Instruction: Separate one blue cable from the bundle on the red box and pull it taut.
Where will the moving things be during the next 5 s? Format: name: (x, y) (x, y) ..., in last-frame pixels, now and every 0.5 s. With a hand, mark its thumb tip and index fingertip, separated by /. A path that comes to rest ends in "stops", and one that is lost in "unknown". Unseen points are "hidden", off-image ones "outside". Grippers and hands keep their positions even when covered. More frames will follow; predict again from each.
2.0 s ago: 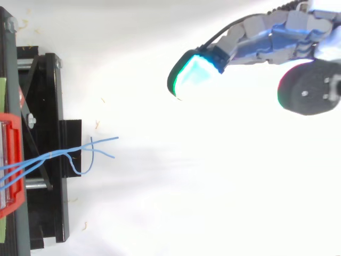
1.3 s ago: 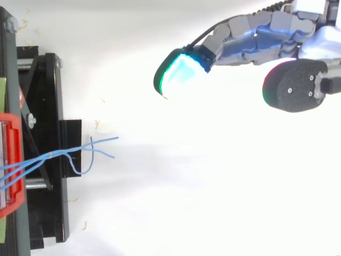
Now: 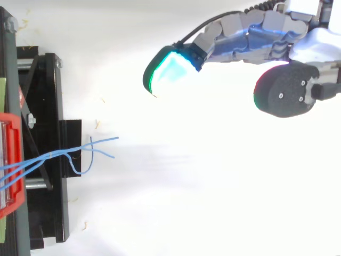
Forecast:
blue cable: (58, 153) (58, 153) (58, 153) (58, 153) (60, 163) (63, 177) (64, 174) (68, 180) (78, 187) (82, 191) (80, 195)
blue cable: (58, 153) (58, 153) (58, 153) (58, 153) (60, 163) (62, 177) (64, 177) (67, 184) (76, 191) (79, 194) (76, 198)
blue cable with hooked end: (60, 160) (60, 160) (60, 160) (60, 160) (62, 171) (64, 185) (66, 184) (68, 190) (75, 196) (77, 198) (76, 202)
robot hand: (253, 96)/(158, 95) (169, 89)/(104, 85) (122, 109)/(74, 102) (97, 135)/(57, 131) (89, 164)/(56, 158) (85, 194)/(59, 185) (84, 191)/(70, 184) (80, 200)/(65, 191) (80, 202)/(64, 196) (86, 208)/(67, 199) (89, 209)/(72, 201)

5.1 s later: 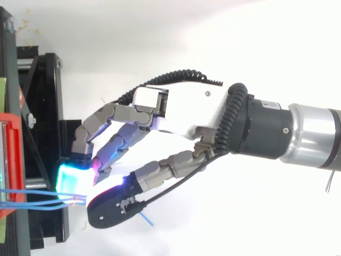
blue cable: (80, 196) (78, 195) (84, 193) (83, 197) (81, 199) (82, 204) (97, 206) (97, 205) (107, 208) (103, 208) (95, 207)
blue cable: (76, 199) (75, 198) (59, 194) (56, 190) (58, 194) (57, 191) stops
blue cable with hooked end: (76, 203) (75, 202) (60, 195) (58, 189) stops
robot hand: (89, 210)/(73, 202) (90, 209)/(75, 201) (93, 206)/(85, 201) (95, 212)/(87, 204) (95, 213)/(86, 206) (98, 218)/(88, 210) (106, 219)/(97, 213) (103, 215)/(97, 212) (102, 217)/(100, 214) (107, 223)/(100, 214) (105, 219)/(100, 213)

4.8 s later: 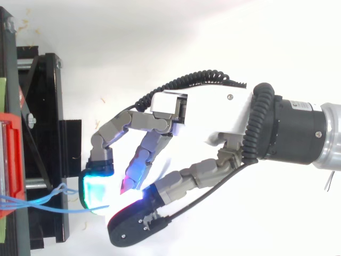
blue cable: (96, 209) (94, 208) (98, 220) (104, 218) (103, 217) (102, 215) (103, 213) (103, 210) (110, 205) (116, 201) (116, 201)
robot hand: (108, 222)/(101, 213) (101, 215)/(100, 212) (98, 212)/(102, 213) (96, 209)/(101, 213) (94, 207)/(97, 212) (91, 206)/(94, 211) (91, 206)/(93, 211) (91, 205)/(92, 210) (92, 201)/(91, 210) (94, 200)/(93, 209) (94, 200)/(95, 209)

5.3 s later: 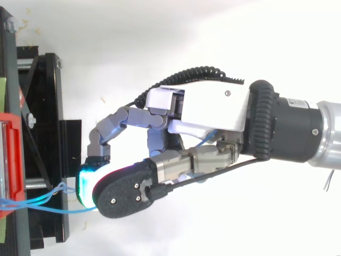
blue cable: (116, 201) (116, 201) (117, 202) (117, 204) (117, 204) (117, 204) (116, 204) (115, 203) (112, 199) (110, 200) (108, 204)
robot hand: (94, 200)/(96, 209) (101, 226)/(96, 209) (102, 229)/(94, 211) (100, 223)/(94, 212) (93, 204)/(95, 212) (89, 195)/(96, 212) (100, 224)/(96, 212) (106, 232)/(96, 212) (98, 219)/(94, 212) (98, 219)/(93, 212) (102, 224)/(92, 213)

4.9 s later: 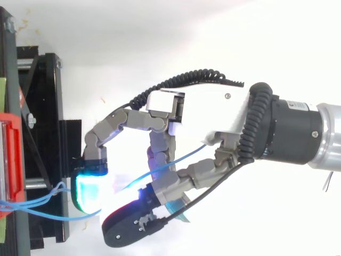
blue cable: (109, 205) (108, 203) (105, 206) (99, 213) (90, 219) stops
robot hand: (102, 225)/(92, 213) (99, 221)/(91, 213) (98, 222)/(90, 215) (98, 226)/(89, 219) stops

